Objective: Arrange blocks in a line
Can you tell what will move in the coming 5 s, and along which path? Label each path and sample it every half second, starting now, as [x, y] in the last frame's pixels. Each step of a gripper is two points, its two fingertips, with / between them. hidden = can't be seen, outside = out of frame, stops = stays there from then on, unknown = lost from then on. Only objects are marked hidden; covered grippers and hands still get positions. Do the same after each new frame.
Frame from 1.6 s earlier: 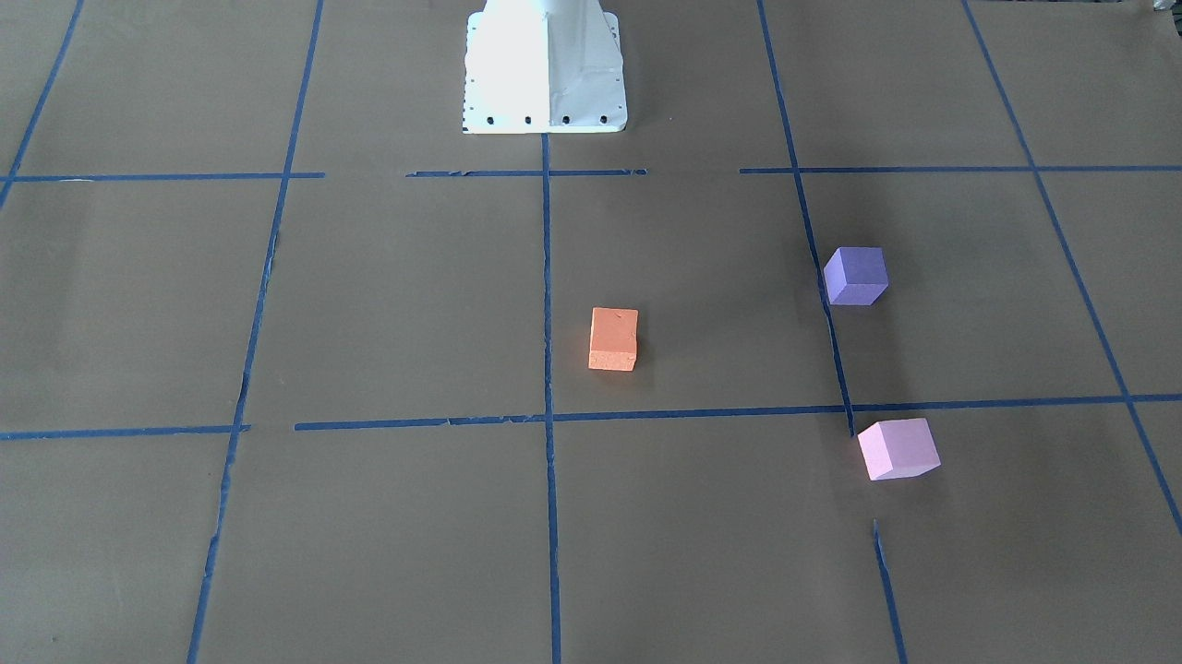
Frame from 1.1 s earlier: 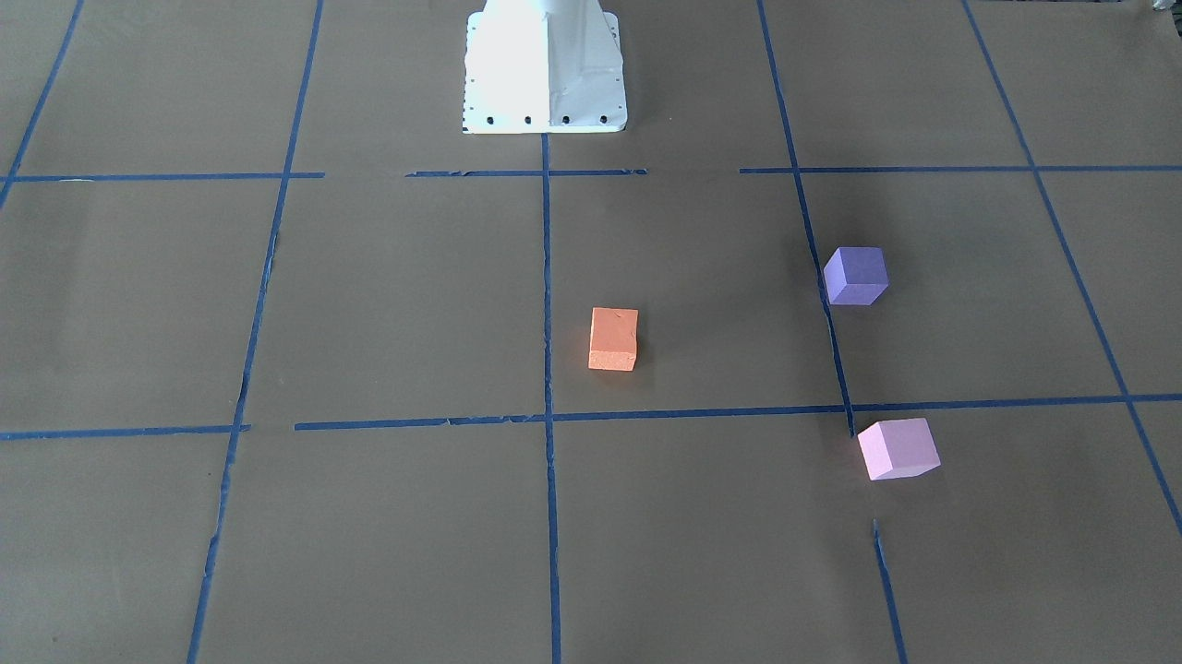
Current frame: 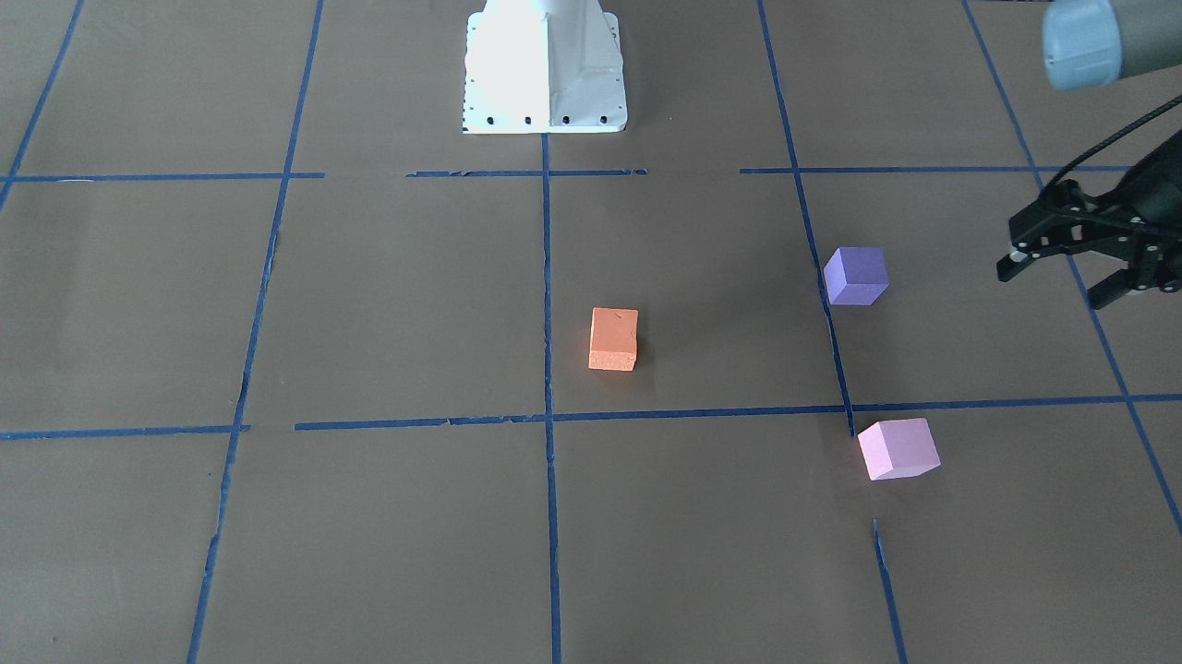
orange block: [613, 339] [613, 339] [613, 339] [613, 339] [613, 339] [613, 339] [613, 339] [665, 331] [731, 319] [797, 308] [839, 321]
robot's left gripper: [1029, 299]/[945, 274] [823, 296]/[745, 272] [736, 290]/[663, 273] [679, 307]/[610, 300] [653, 317]/[586, 313] [648, 332]/[583, 329] [645, 337]/[583, 334] [636, 337]/[597, 335] [711, 290]/[673, 288] [808, 293]/[770, 293] [869, 327]/[831, 327]

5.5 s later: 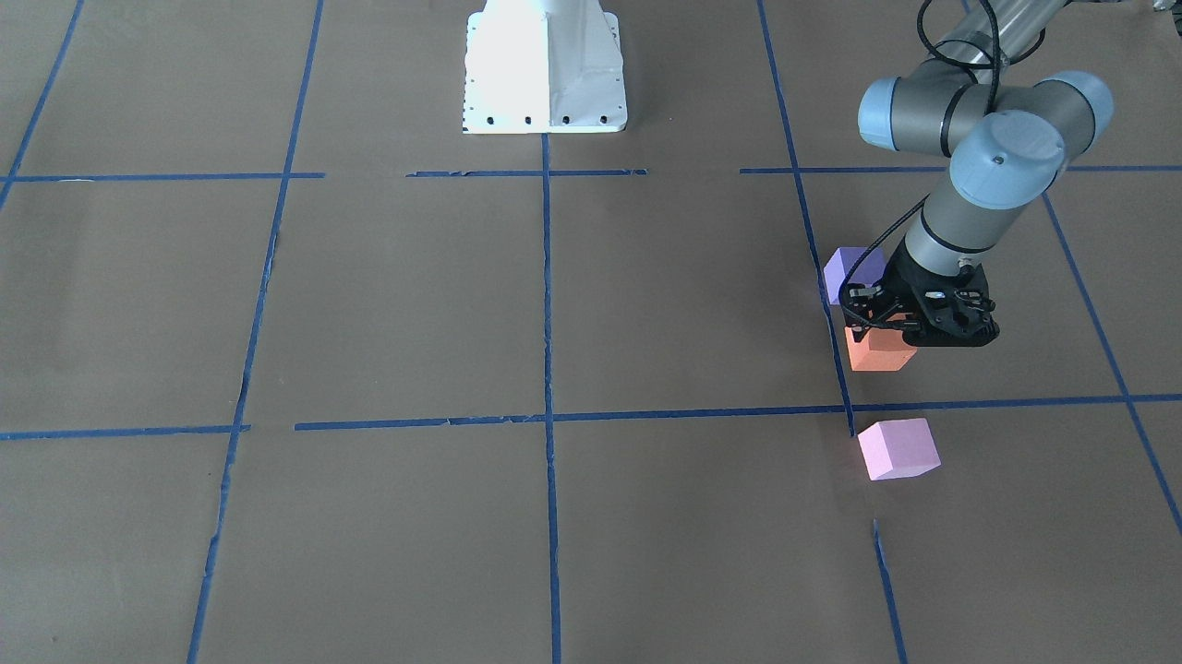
robot's left gripper: [900, 336]/[864, 336] [898, 337]/[863, 338] [894, 339]/[859, 339] [907, 337]/[848, 336] [909, 333]/[845, 331] [1010, 340]/[939, 334] outside/[1139, 326] outside outside outside outside

